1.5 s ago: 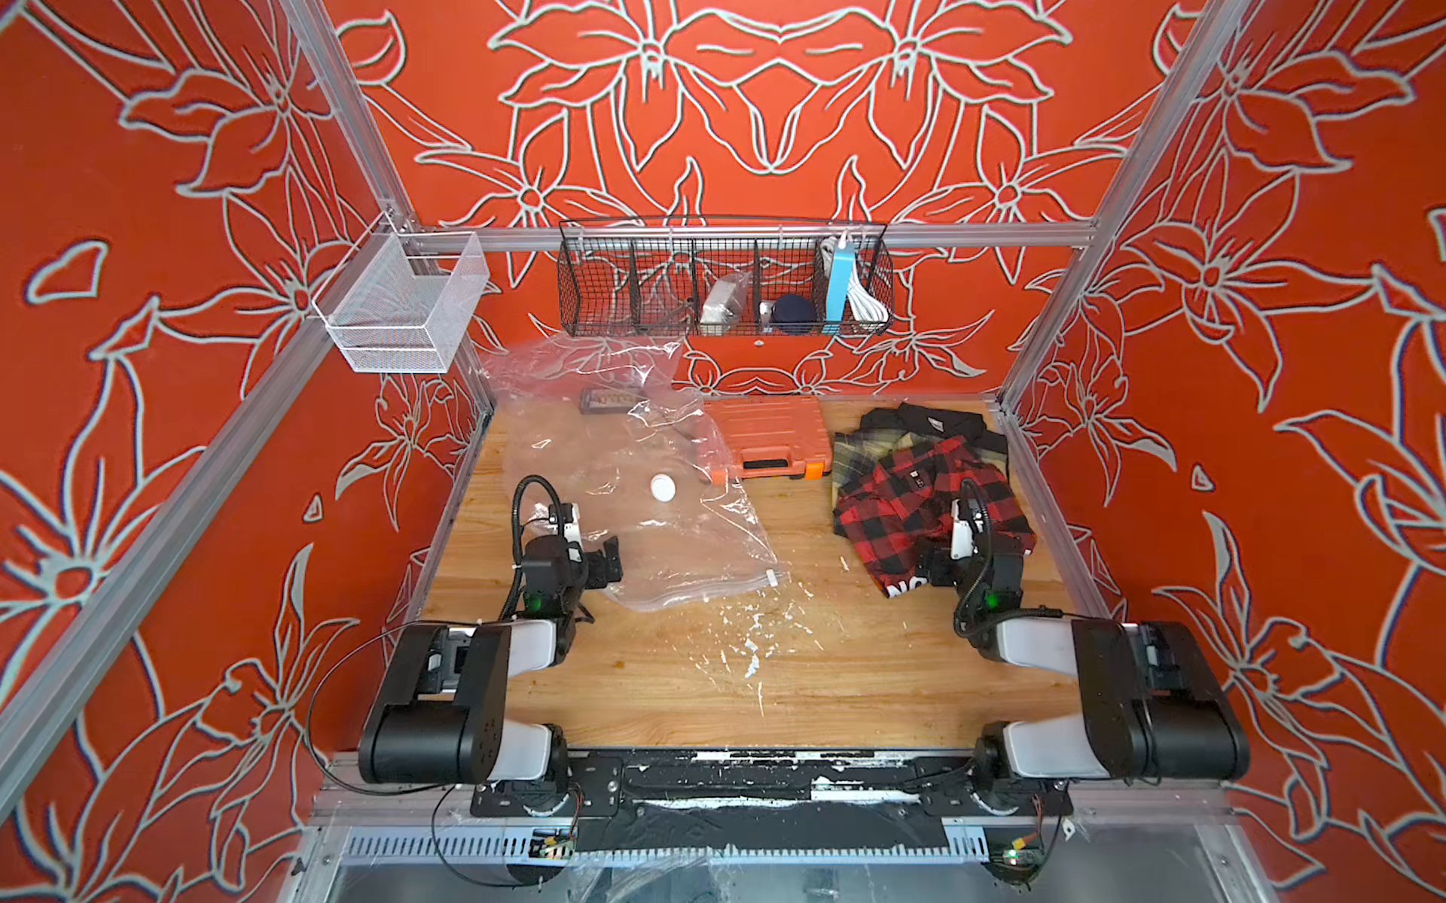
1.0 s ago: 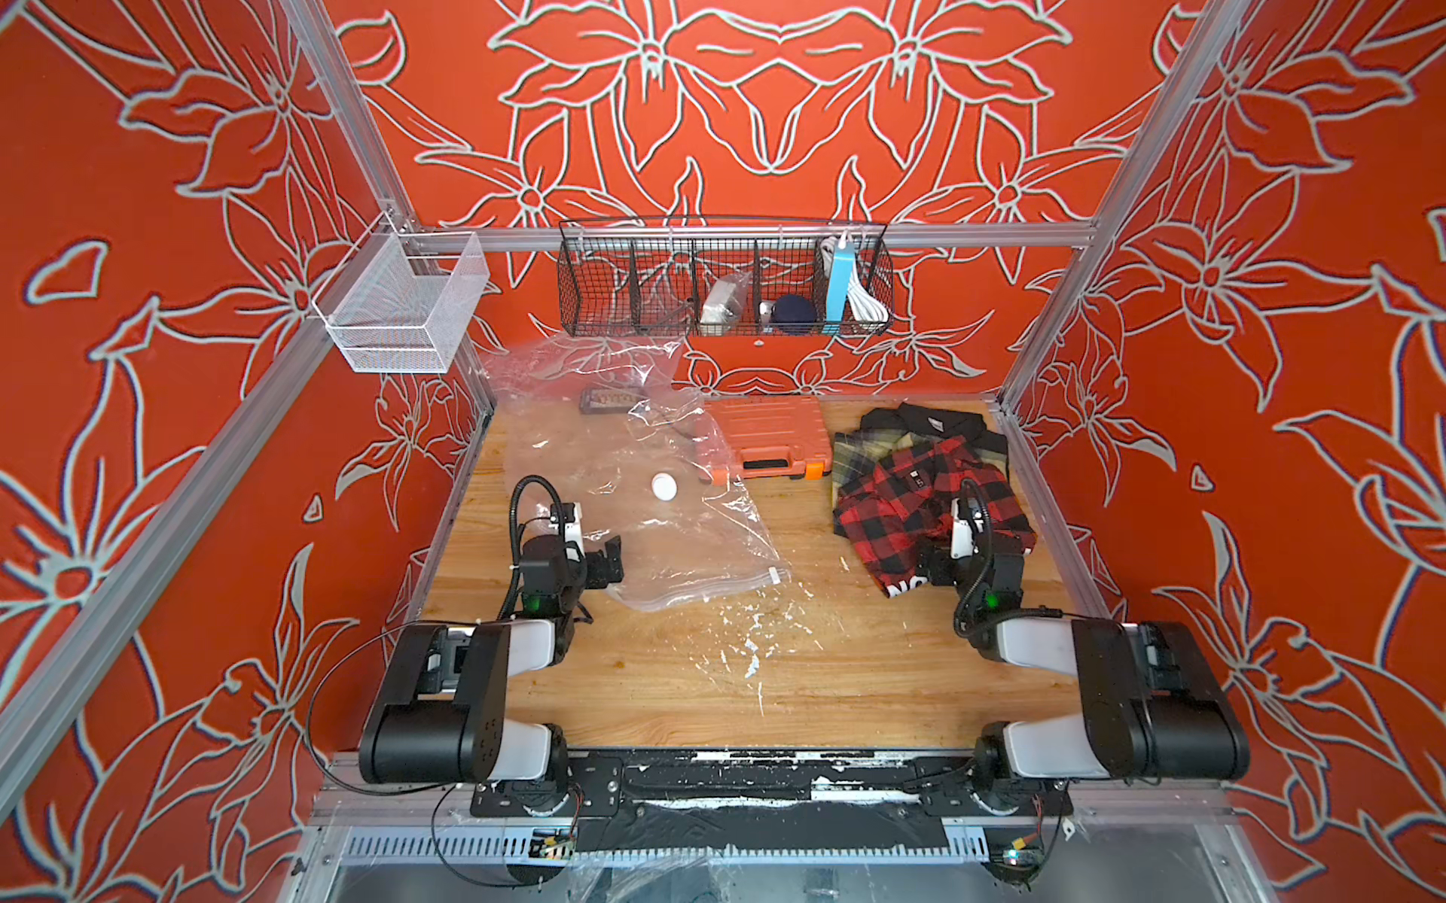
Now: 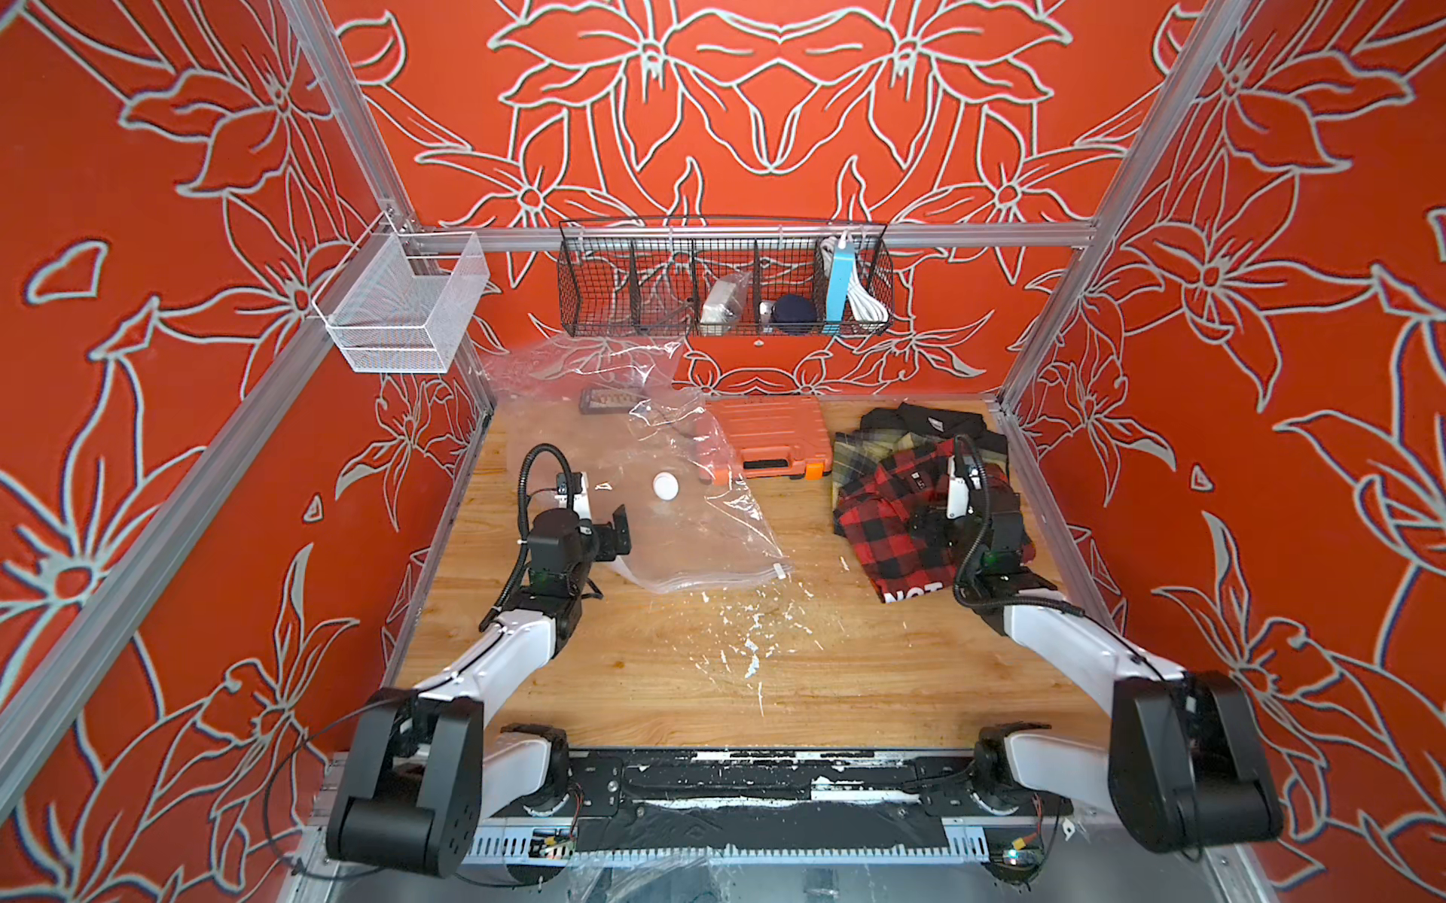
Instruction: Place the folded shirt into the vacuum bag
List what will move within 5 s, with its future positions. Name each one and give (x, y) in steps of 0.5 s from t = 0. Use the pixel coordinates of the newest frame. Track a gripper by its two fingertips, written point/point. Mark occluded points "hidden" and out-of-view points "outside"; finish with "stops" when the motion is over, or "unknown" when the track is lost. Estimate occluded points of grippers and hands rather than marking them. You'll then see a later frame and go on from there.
clear plastic vacuum bag: (626, 470) (625, 489) (624, 508) (624, 508) (624, 508) (627, 510) (642, 522) (657, 535) (666, 537) (659, 535) (648, 540)
left gripper: (628, 540)/(624, 510) (627, 518)/(624, 490) (626, 497)/(624, 470) (647, 516)/(644, 489) (668, 535)/(664, 508) (683, 549)/(678, 522) (677, 542)/(670, 514) (670, 535)/(662, 506) (673, 534)/(664, 505) (686, 540)/(679, 513) (696, 540)/(690, 511)
right gripper: (917, 540)/(922, 512) (913, 540)/(917, 512) (908, 540)/(913, 512) (851, 538)/(856, 512) (794, 536)/(800, 511) (752, 536)/(758, 511) (770, 544)/(774, 517) (789, 551)/(790, 523) (797, 539)/(797, 510) (794, 538)/(792, 510) (784, 537)/(789, 510)

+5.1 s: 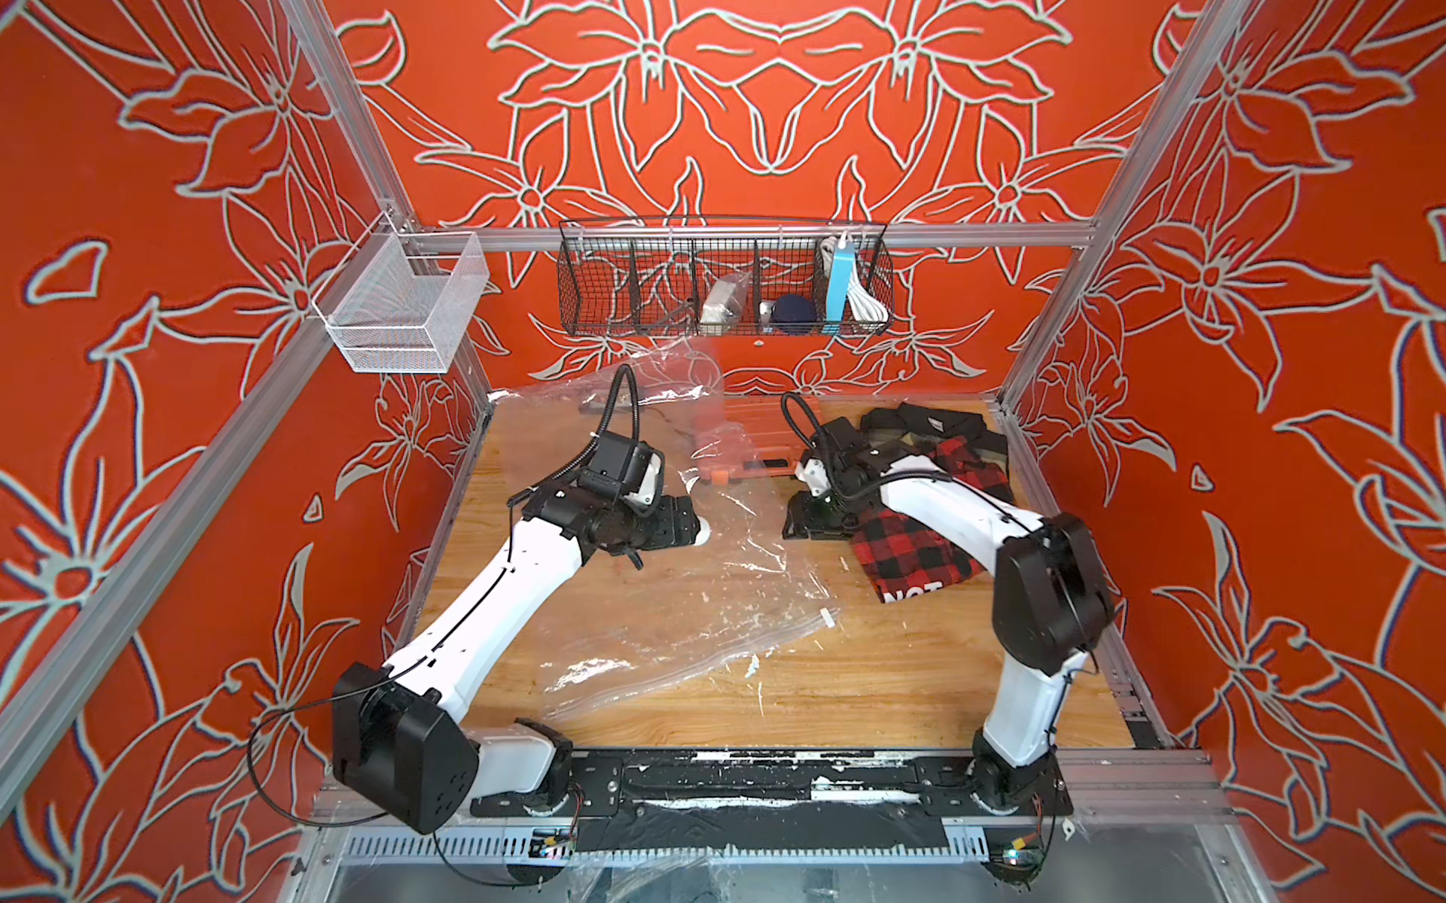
red and black plaid shirt: (926, 517) (926, 517) (926, 517) (926, 515) (926, 517) (926, 517) (924, 517) (905, 534) (868, 573) stops
left gripper: (698, 540)/(691, 510) (732, 548)/(730, 520) (759, 555)/(761, 528) (759, 555)/(761, 528) (761, 556)/(763, 529) (762, 558)/(765, 530) (744, 556)/(747, 528) (726, 553)/(730, 528) (722, 559)/(720, 534) (745, 560)/(737, 535) (764, 568)/(768, 544)
right gripper: (782, 537)/(789, 510) (834, 566)/(834, 542) (878, 590)/(871, 568) (884, 590)/(877, 569) (887, 578)/(885, 554) (880, 588)/(873, 566) (877, 588)/(872, 568) (866, 582)/(866, 564) (801, 605)/(802, 588) (816, 589)/(821, 571) (926, 575)/(930, 550)

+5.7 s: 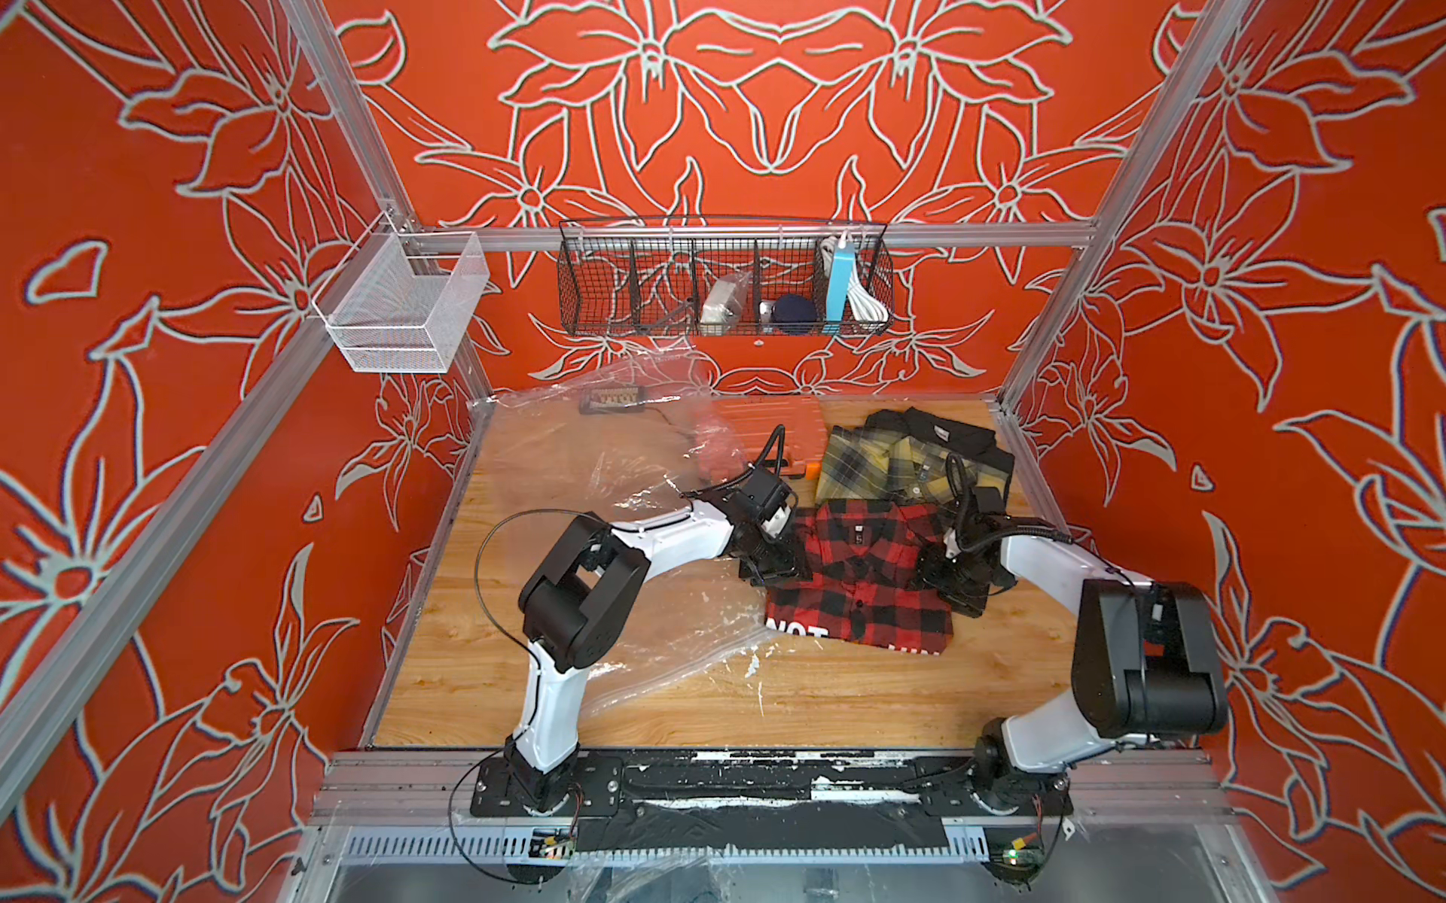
clear plastic vacuum bag: (635, 542) (635, 542) (635, 542) (635, 542) (635, 544) (635, 546) (646, 545) (654, 545) (664, 544) (673, 540) (673, 537)
red and black plaid shirt: (859, 576) (863, 573) (849, 577) (831, 583) (829, 589) (828, 596) (850, 591) (792, 575) (772, 560) (802, 550) (797, 546)
left gripper: (798, 580)/(809, 562) (802, 581)/(813, 563) (790, 579)/(800, 561) (773, 582)/(782, 564) (741, 578)/(748, 560) (709, 575)/(714, 557) (692, 580)/(694, 561) (653, 582)/(655, 563) (657, 580)/(660, 559) (708, 635)/(717, 609) (736, 717)/(756, 689)
right gripper: (922, 582)/(924, 562) (922, 574)/(924, 555) (883, 577)/(880, 560) (837, 591)/(828, 575) (808, 603)/(799, 586) (780, 616)/(771, 596) (817, 606)/(805, 591) (782, 578)/(771, 566) (768, 560)/(758, 547) (802, 549)/(793, 536) (803, 544)/(794, 531)

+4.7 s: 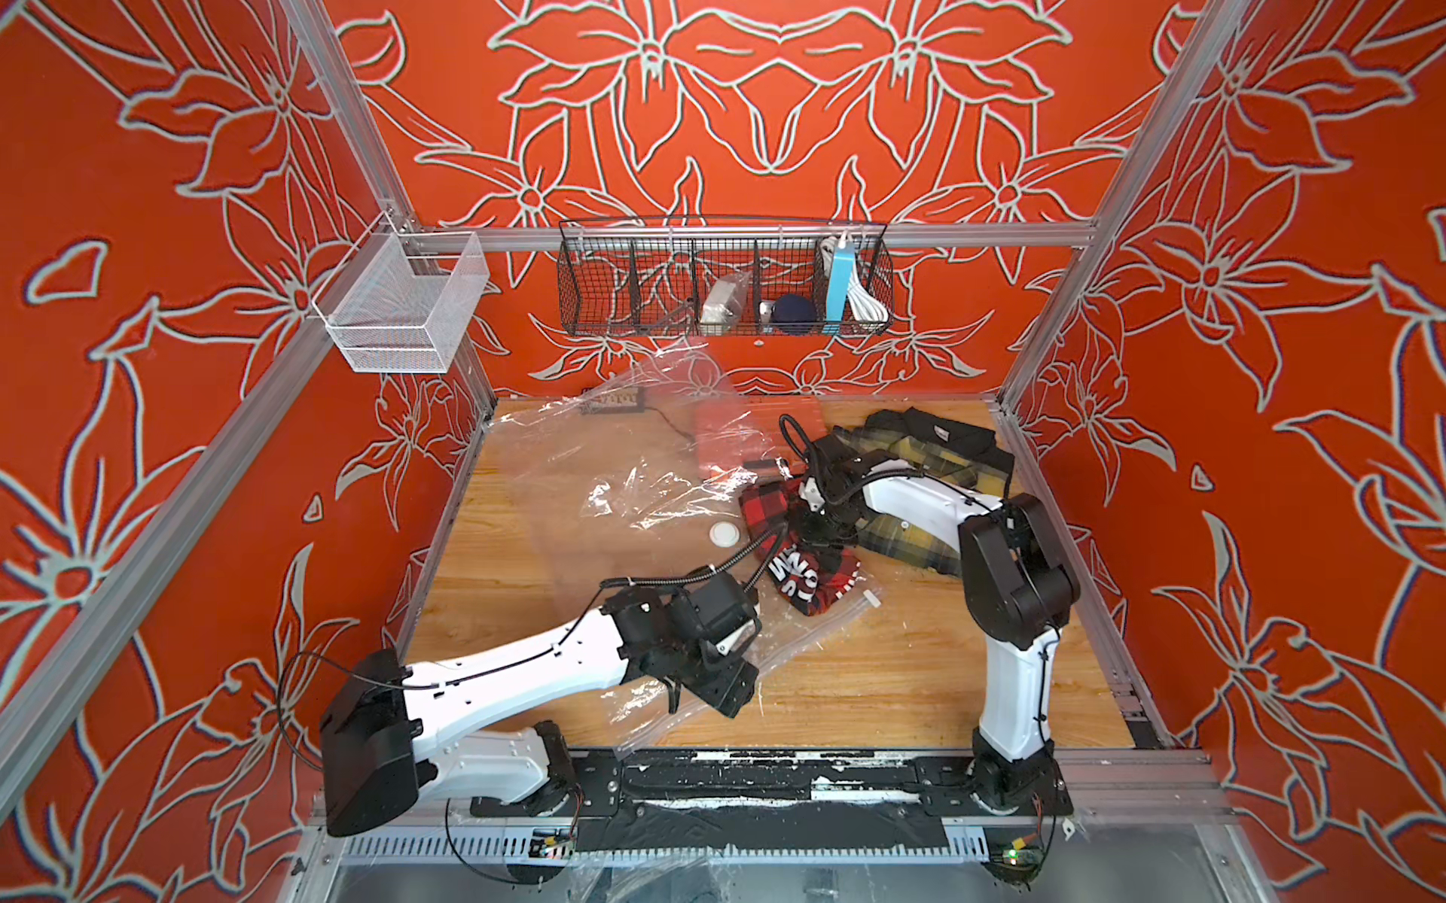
clear plastic vacuum bag: (673, 537) (673, 537) (673, 537) (673, 537) (673, 537) (673, 537) (673, 528) (673, 515) (655, 508) (619, 521) (615, 528)
red and black plaid shirt: (800, 546) (795, 546) (795, 546) (795, 546) (797, 546) (798, 546) (845, 517) (883, 565) (804, 628) (807, 632) (797, 622)
left gripper: (734, 713)/(752, 684) (737, 720)/(759, 693) (732, 707)/(755, 684) (734, 710)/(758, 688) (732, 702)/(756, 680) (732, 698)/(753, 679) (727, 661)/(742, 647) (725, 603)/(737, 591) (732, 578)/(743, 567) stops
right gripper: (802, 544)/(793, 531) (804, 544)/(795, 531) (804, 544)/(795, 531) (806, 546)/(797, 532) (808, 548)/(799, 535) (809, 549)/(800, 535) (862, 521)/(858, 504) (906, 571)/(904, 551) (811, 628)/(802, 612) (809, 632)/(800, 616) (793, 621)/(785, 606)

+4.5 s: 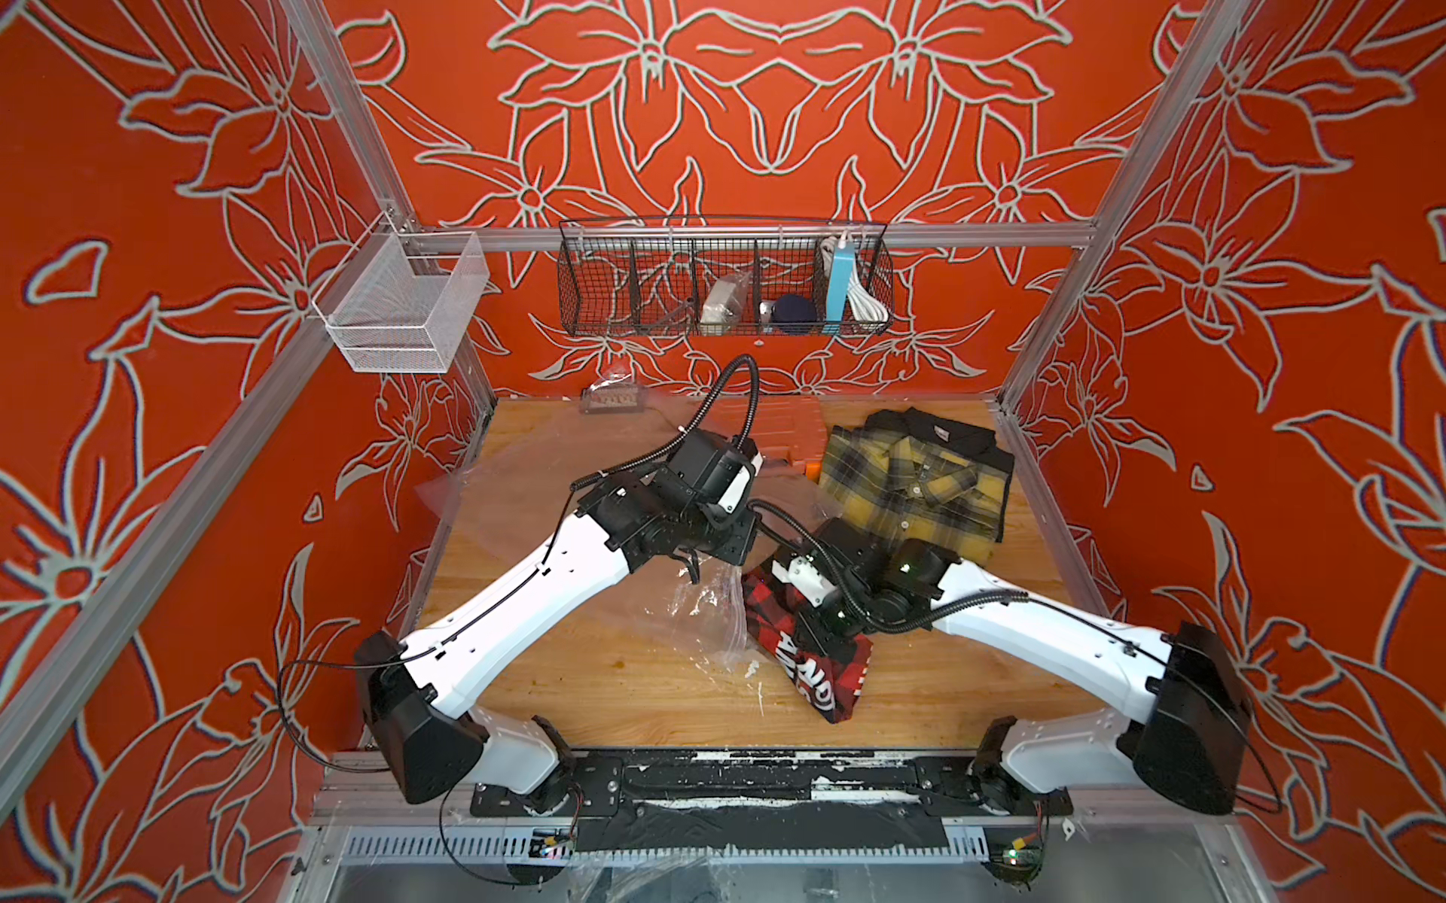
clear plastic vacuum bag: (619, 521) (615, 528) (611, 534) (611, 537) (613, 539) (614, 541) (617, 542) (612, 544) (615, 535) (617, 556) (610, 569)
red and black plaid shirt: (807, 632) (797, 622) (788, 612) (783, 608) (778, 607) (774, 605) (757, 603) (748, 603) (730, 596) (718, 608) (714, 612)
left gripper: (739, 564)/(748, 553) (735, 575)/(744, 563) (731, 585)/(740, 574) (733, 585)/(743, 574) (738, 583)/(748, 572) (742, 581)/(754, 569) (750, 580)/(761, 569) (746, 580)/(757, 569) (764, 558)/(775, 546) (750, 599)/(761, 588) (741, 611)/(753, 600)
right gripper: (809, 632)/(800, 616) (793, 621)/(785, 606) (778, 610)/(771, 596) (791, 614)/(786, 598) (812, 622)/(808, 603) (832, 630)/(829, 608) (816, 614)/(816, 594) (804, 612)/(802, 591) (795, 612)/(791, 591) (784, 577)/(785, 558) (802, 588)/(804, 564)

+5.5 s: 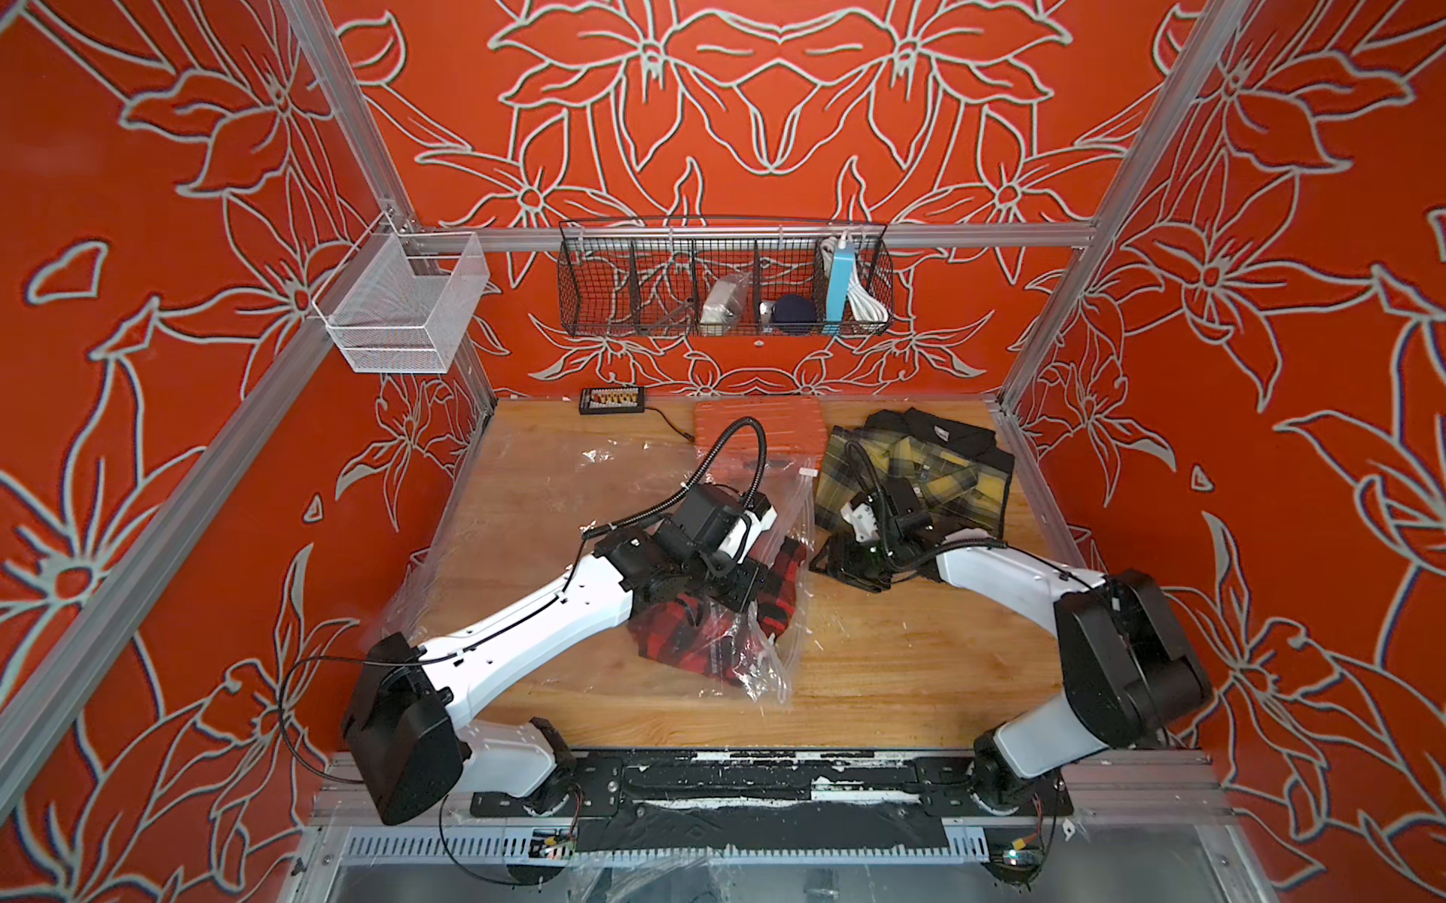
clear plastic vacuum bag: (610, 569) (608, 569) (606, 564) (725, 488) (725, 491) (725, 491) (720, 501) (669, 534) (641, 547) stops
red and black plaid shirt: (714, 612) (714, 612) (716, 605) (780, 580) (778, 585) (774, 587) (759, 594) (725, 574) (704, 578) (684, 583) (637, 562)
left gripper: (743, 610)/(755, 598) (739, 612)/(750, 600) (732, 612)/(743, 600) (752, 603)/(764, 591) (754, 601)/(765, 590) (761, 594)/(772, 583) (770, 600)/(782, 588) (778, 608)/(789, 596) (773, 609)/(785, 598) (772, 604)/(783, 592) (778, 597)/(790, 586)
right gripper: (811, 571)/(822, 551) (798, 519)/(802, 501) (795, 508)/(800, 492) (895, 546)/(901, 531) (906, 574)/(909, 552) (865, 605)/(872, 580) (821, 602)/(829, 579) (784, 573)/(789, 552) (773, 584)/(778, 563) (770, 604)/(772, 582) (712, 579)/(714, 558)

